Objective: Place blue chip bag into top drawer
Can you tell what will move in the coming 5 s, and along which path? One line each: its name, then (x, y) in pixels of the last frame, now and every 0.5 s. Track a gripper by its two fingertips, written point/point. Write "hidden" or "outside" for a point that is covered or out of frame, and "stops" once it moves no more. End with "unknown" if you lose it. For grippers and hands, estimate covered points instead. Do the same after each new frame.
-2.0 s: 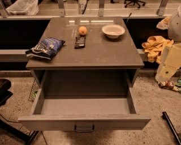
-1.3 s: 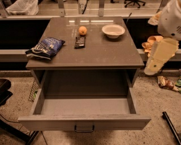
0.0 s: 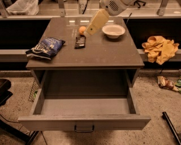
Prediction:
blue chip bag: (46, 48) (46, 48) (46, 48) (45, 49) (43, 50) (34, 49) (32, 49) (32, 49) (32, 49) (31, 48) (26, 43)
robot gripper with yellow fingers: (87, 35)/(100, 3) (66, 38)/(78, 11) (52, 44)/(63, 19) (44, 51)/(54, 27) (38, 57)/(49, 34) (33, 54)/(38, 42) (32, 52)/(34, 46) (32, 52)/(34, 46) (32, 52)/(34, 46) (31, 50)/(34, 45) (28, 45)/(31, 39)

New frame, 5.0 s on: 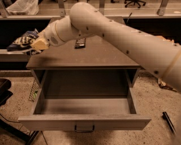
blue chip bag: (26, 43) (8, 48) (1, 69) (2, 70) (7, 78) (24, 85) (42, 89) (51, 88) (52, 88) (57, 88) (58, 89)
robot gripper with yellow fingers: (28, 45)/(31, 39) (10, 56)/(13, 45) (0, 80)/(1, 64) (3, 79)/(5, 65) (10, 83)/(15, 72) (30, 90)/(35, 80) (46, 94)/(51, 85) (55, 92)/(59, 84) (55, 92)/(59, 84) (60, 91)/(64, 84) (61, 91)/(64, 85)

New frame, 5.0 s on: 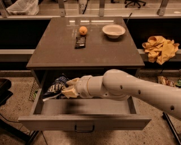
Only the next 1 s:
blue chip bag: (58, 89) (60, 93) (66, 104)
robot gripper with yellow fingers: (61, 91)/(64, 85) (60, 95)/(67, 81) (57, 105)/(76, 73)

